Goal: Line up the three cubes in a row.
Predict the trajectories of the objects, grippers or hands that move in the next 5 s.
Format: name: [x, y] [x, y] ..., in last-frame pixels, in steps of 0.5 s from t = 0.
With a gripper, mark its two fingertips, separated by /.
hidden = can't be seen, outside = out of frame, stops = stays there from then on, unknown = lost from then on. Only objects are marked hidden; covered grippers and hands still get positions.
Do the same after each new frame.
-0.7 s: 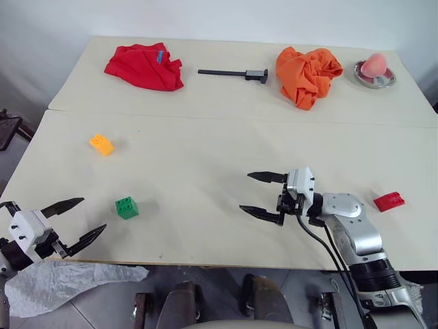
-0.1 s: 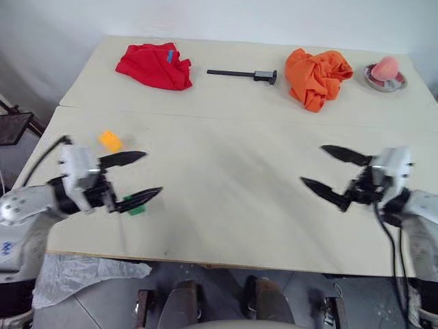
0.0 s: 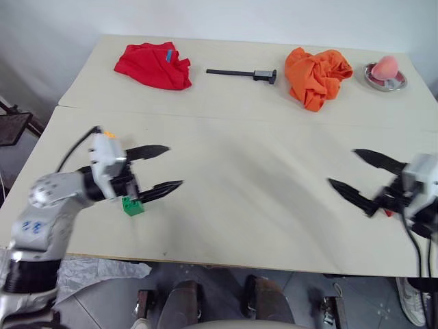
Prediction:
red toy block: [397, 206] [397, 205] [396, 204] [380, 189] [318, 163] [280, 166] [273, 171] [276, 171] [274, 171] [276, 172] [282, 173]
green toy block: [133, 206] [134, 206] [136, 206] hidden [128, 210] [126, 210] [125, 210] [128, 208] [126, 209] [154, 189] [213, 158]
yellow toy block: [109, 142] [110, 143] [110, 144] [106, 145] [101, 147] [99, 147] [98, 147] [102, 146] [99, 147] [102, 146] [109, 143]
left gripper: [170, 148]/[183, 181] [197, 161]/[208, 193] [224, 173]/[232, 204] [224, 176]/[230, 209] [211, 169]/[219, 203] [194, 166]/[203, 199] [130, 178]/[148, 207] [69, 209]/[93, 232] [93, 207]/[111, 229] [151, 176]/[161, 197] [211, 148]/[216, 164]
right gripper: [352, 150]/[327, 179] [384, 172]/[358, 192] [416, 194]/[388, 204] [386, 181]/[367, 191] [318, 153]/[310, 169] [277, 156]/[276, 175] [277, 157]/[278, 184] [285, 163]/[286, 197] [300, 175]/[301, 209] [316, 177]/[313, 210] [327, 173]/[319, 205]

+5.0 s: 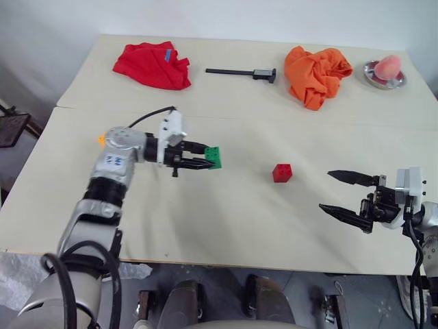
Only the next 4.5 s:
red toy block: [282, 173] [280, 172] [278, 172] [280, 172] [277, 172] [275, 171] [274, 171] [273, 171] [273, 171] [278, 172]
green toy block: [213, 158] [216, 163] [219, 169] [224, 173] [222, 173] [219, 173] [218, 173] [218, 173] [218, 173] [222, 173]
yellow toy block: [109, 143] [107, 144] [104, 145] [107, 143] [104, 144] [101, 145] [109, 149] [142, 159] [177, 172] [179, 171]
left gripper: [211, 148]/[216, 164] [169, 157]/[182, 173] [126, 166]/[148, 182] [60, 203]/[93, 209] [68, 165]/[99, 173] [81, 143]/[108, 152] [105, 146]/[125, 155] [141, 155]/[151, 167] [176, 163]/[181, 182] [180, 155]/[181, 182]
right gripper: [327, 173]/[319, 205] [311, 165]/[302, 198] [294, 158]/[285, 190] [274, 152]/[267, 187] [272, 156]/[266, 191] [273, 159]/[266, 193] [279, 160]/[269, 195] [287, 167]/[278, 202] [300, 181]/[293, 215] [303, 180]/[295, 215]

